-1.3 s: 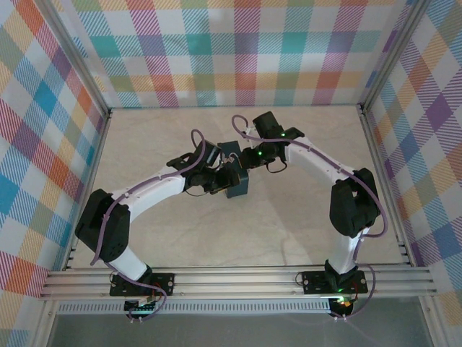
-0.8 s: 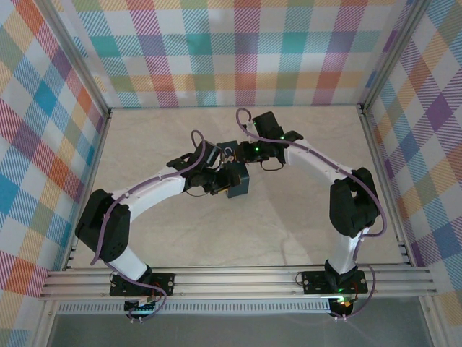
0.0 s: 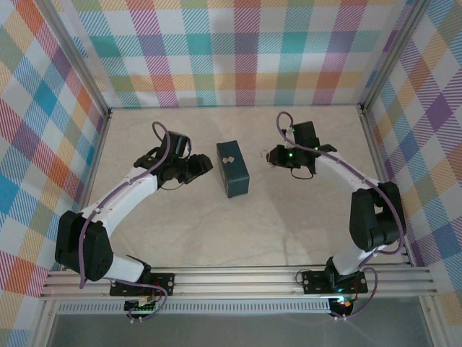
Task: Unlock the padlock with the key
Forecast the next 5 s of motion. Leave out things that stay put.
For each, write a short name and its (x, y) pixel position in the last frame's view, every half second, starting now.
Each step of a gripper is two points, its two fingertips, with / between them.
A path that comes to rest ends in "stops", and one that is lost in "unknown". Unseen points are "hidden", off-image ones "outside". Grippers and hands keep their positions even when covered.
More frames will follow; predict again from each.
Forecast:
blue Starry Night tin box: (233, 169) (233, 169) (233, 169) (233, 169) (232, 169) (230, 170) (221, 172) (219, 173) (218, 175) stops
black padlock with keys: (271, 158) (276, 181) stops
robot's left gripper: (199, 173)/(209, 167) (194, 175)/(205, 169) (191, 175)/(202, 169) (189, 177)/(200, 170) (189, 179)/(200, 174) (188, 180)/(199, 174) (188, 180)/(199, 174) (190, 178)/(201, 173) (195, 169)/(205, 165) (197, 169)/(208, 164) (151, 169)/(176, 162)
robot's right gripper: (270, 158)/(272, 159) (273, 177)/(282, 178) (235, 165)/(256, 161) (228, 172)/(250, 164) (224, 177)/(244, 171) (222, 179)/(243, 172) (221, 176)/(236, 174) (213, 184)/(223, 185) (219, 187)/(233, 190) (234, 182)/(252, 184) (289, 170)/(313, 170)

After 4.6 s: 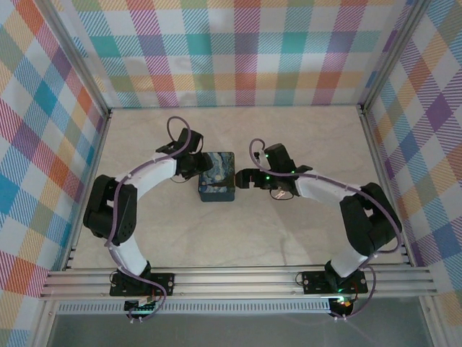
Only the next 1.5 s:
robot's left gripper: (195, 171)/(208, 165) (147, 175)/(171, 170) (146, 177)/(170, 174) (148, 172)/(172, 170)
robot's right gripper: (238, 180)/(258, 181) (294, 170)/(318, 170) (308, 175)/(332, 177) (308, 168)/(332, 170)

